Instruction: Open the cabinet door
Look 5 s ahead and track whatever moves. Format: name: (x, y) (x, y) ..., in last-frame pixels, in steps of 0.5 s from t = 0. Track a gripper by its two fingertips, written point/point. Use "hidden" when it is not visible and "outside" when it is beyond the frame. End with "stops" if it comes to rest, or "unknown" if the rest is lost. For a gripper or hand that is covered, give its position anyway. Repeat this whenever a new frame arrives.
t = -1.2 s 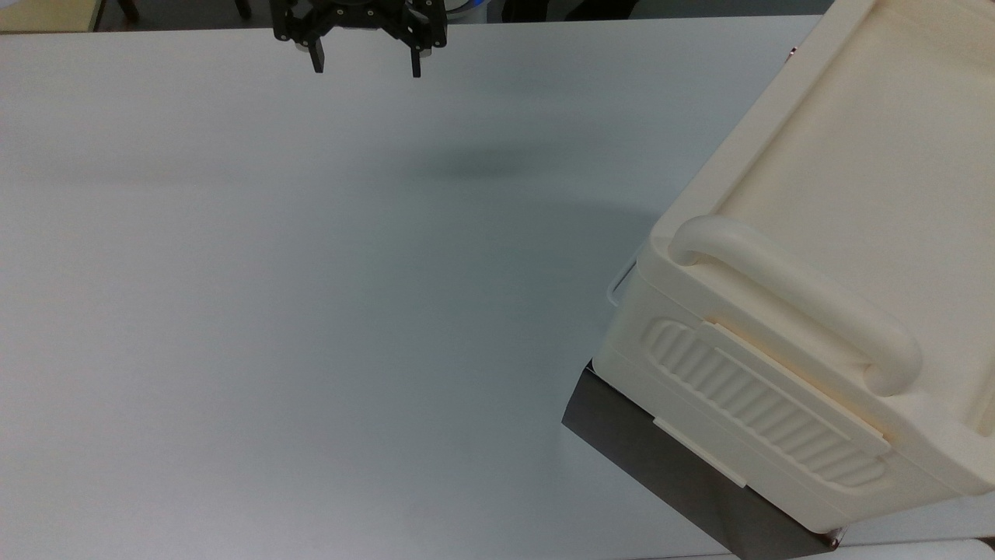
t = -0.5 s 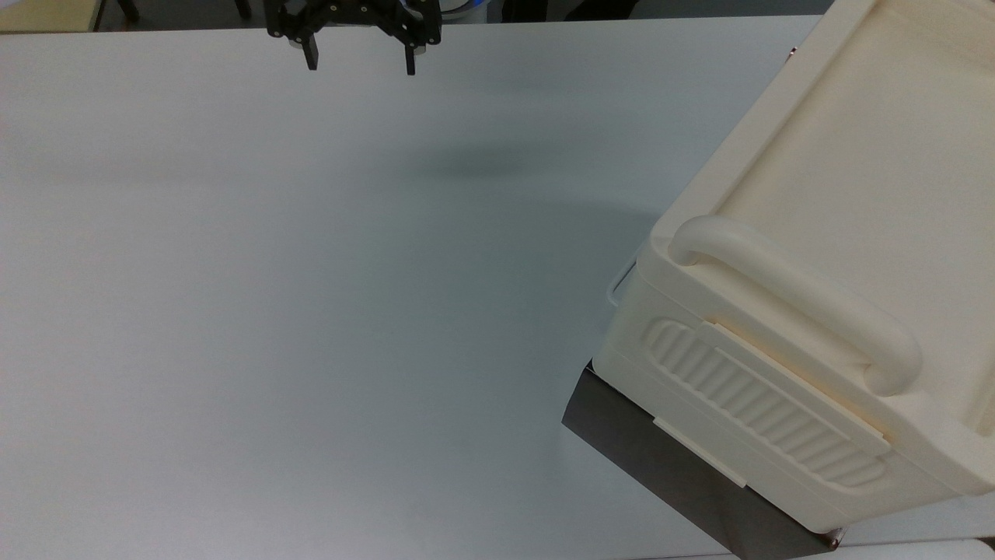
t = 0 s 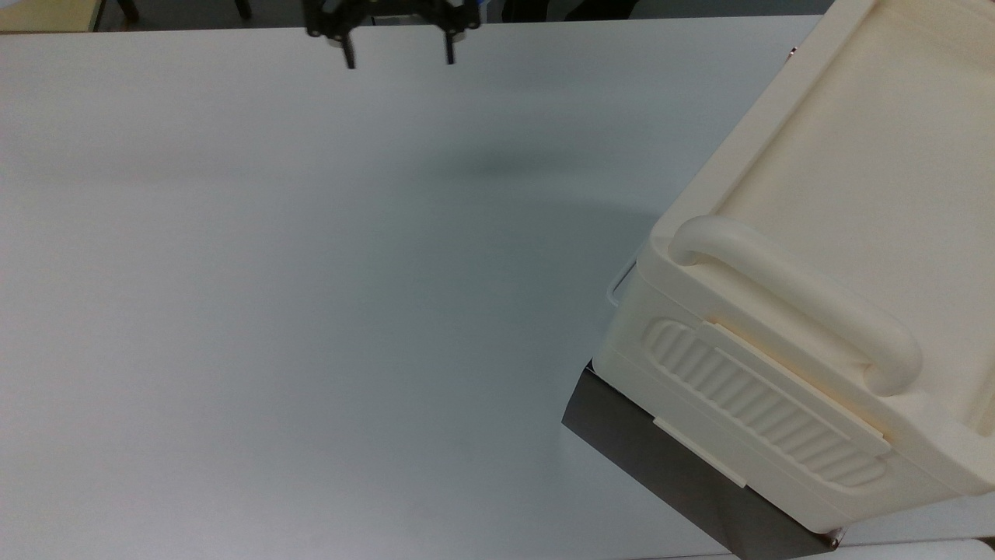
cream cabinet door with copper handle: (720, 173) (720, 173) (720, 173) (720, 173) (720, 173) (720, 173) (720, 173) (719, 172) (707, 166) (696, 160) (692, 159)
gripper: (358, 62)/(448, 56) (535, 45)/(619, 16) (666, 55)/(738, 11) (721, 86)/(776, 34) (744, 88)/(791, 35) (758, 98)/(800, 51) (765, 97)/(792, 65) (773, 87)/(782, 76) (746, 73)/(755, 63) (602, 48)/(651, 10) outside

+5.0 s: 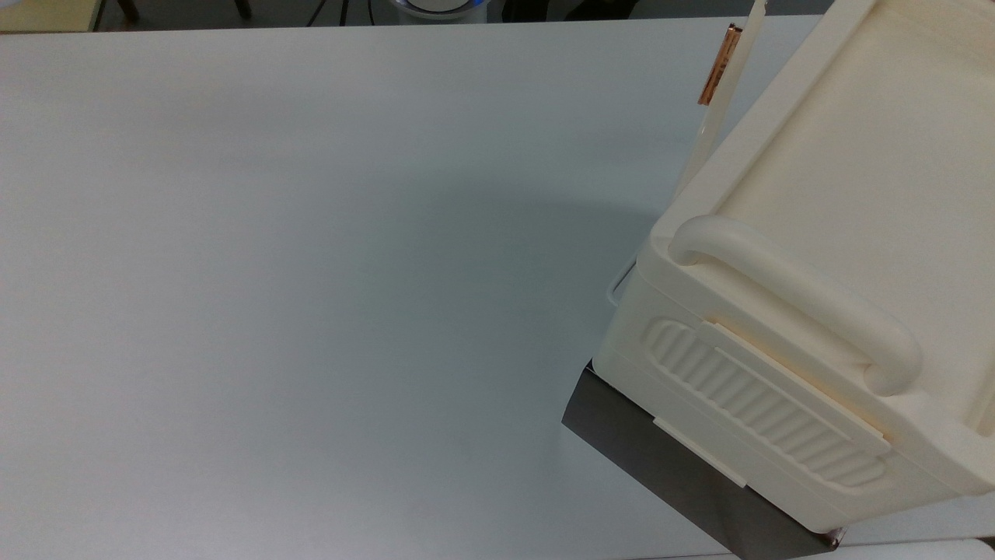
cream cabinet door with copper handle: (692, 159) (692, 159) (692, 159) (690, 158) (670, 154) (647, 152) (588, 174) (516, 205) (515, 204) (499, 227) (494, 237)
gripper: outside outside outside (770, 17)/outside (752, 23)/outside outside (675, 16)/outside (522, 60)/(600, 11) (453, 74)/(537, 41) (381, 79)/(470, 59) (324, 75)/(414, 78)

